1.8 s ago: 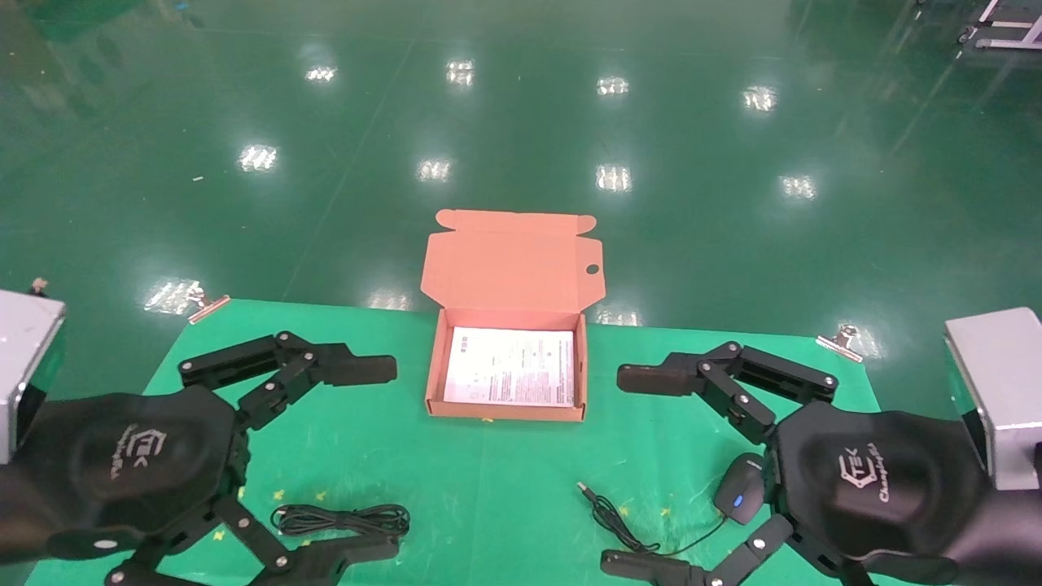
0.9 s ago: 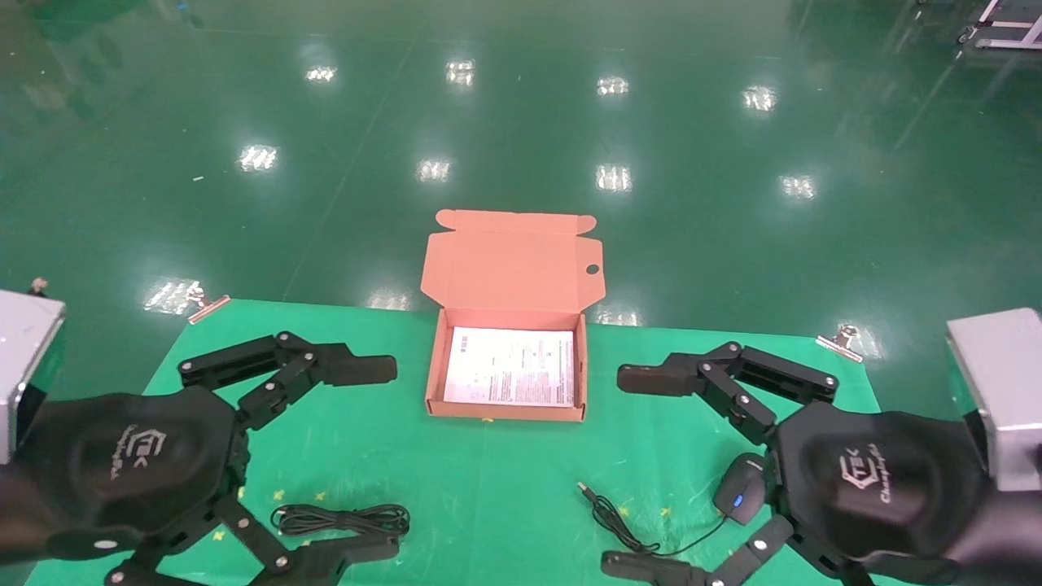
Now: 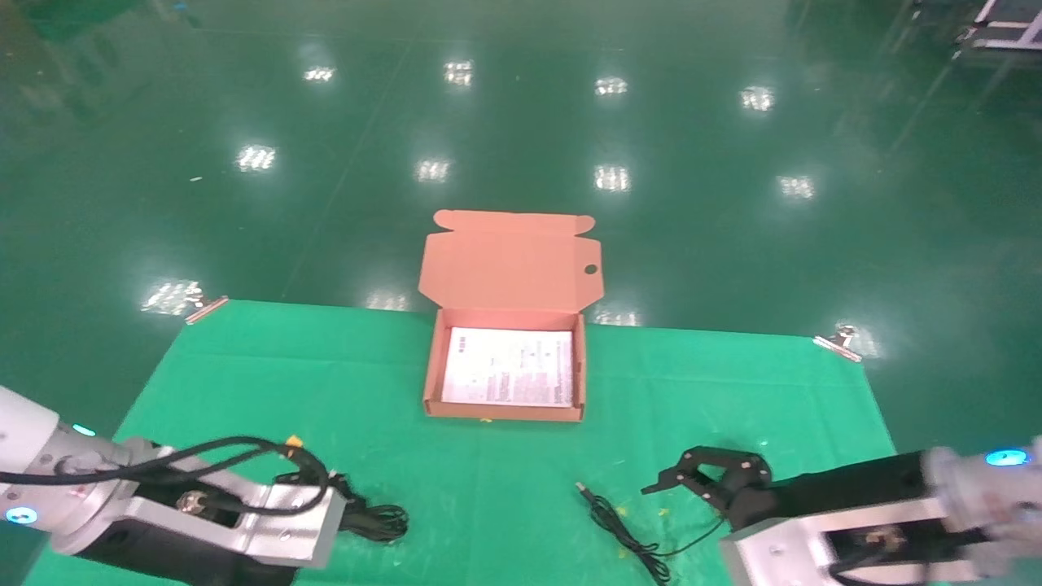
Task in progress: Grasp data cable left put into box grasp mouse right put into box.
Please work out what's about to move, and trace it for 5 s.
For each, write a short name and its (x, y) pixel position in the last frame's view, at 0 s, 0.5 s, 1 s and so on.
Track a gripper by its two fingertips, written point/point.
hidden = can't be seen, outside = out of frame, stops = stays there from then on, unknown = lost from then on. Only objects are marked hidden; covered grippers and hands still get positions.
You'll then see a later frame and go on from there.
black coiled data cable: (340, 521) (340, 521) (340, 521) (340, 521) (341, 521) (344, 522) (344, 517) (328, 491) (328, 405) (338, 279) (348, 153)
black wired mouse: (744, 487) (744, 487) (744, 487) hidden hidden hidden hidden (757, 464) (697, 400) (598, 293) (498, 186)
robot's left gripper: outside/(376, 545) outside/(340, 520) (333, 564)/(338, 497) (325, 568)/(328, 504) (317, 569)/(319, 508) (321, 562)/(323, 516) (325, 550)/(325, 530) (314, 523)/(314, 514) (302, 368)/(303, 361) (333, 222)/(333, 214) (308, 178)/(307, 170)
robot's right gripper: outside/(657, 511) (690, 576)/(659, 504) (653, 556)/(640, 488) (630, 561)/(625, 496) (630, 559)/(625, 496) (627, 552)/(624, 504) (624, 539)/(623, 518) (644, 481)/(644, 474) (646, 248)/(648, 242) (523, 101)/(525, 94) (475, 96)/(476, 89)

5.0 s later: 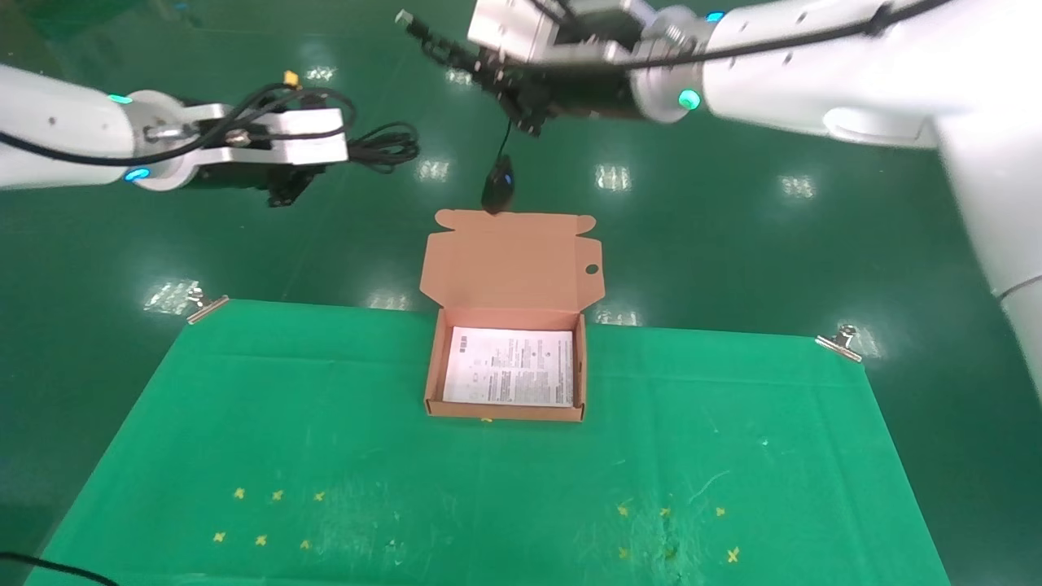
black coiled data cable: (348, 153) (282, 203) (270, 214) (270, 215) (270, 215) (270, 215) (360, 264) (449, 313) (520, 353) (505, 357) (484, 360)
black wired mouse: (498, 186) (494, 331) (477, 371) (475, 377) (490, 374) stops
robot's left gripper: (308, 178)/(307, 170) (242, 224)/(241, 216) (227, 235)/(226, 227) (226, 235)/(225, 227) (226, 235)/(225, 227) (245, 248)/(244, 240) (352, 306)/(352, 299) (449, 337)/(449, 330) (487, 356)/(488, 349) (485, 350)/(486, 336) (462, 244)/(460, 207)
robot's right gripper: (475, 96)/(476, 89) (449, 222)/(450, 216) (417, 295)/(418, 289) (453, 309)/(455, 303) (494, 332)/(496, 327) (498, 337)/(502, 329) (540, 310)/(551, 285) (617, 297)/(640, 249) (653, 295)/(682, 237) (653, 288)/(683, 229) (668, 217)/(699, 148)

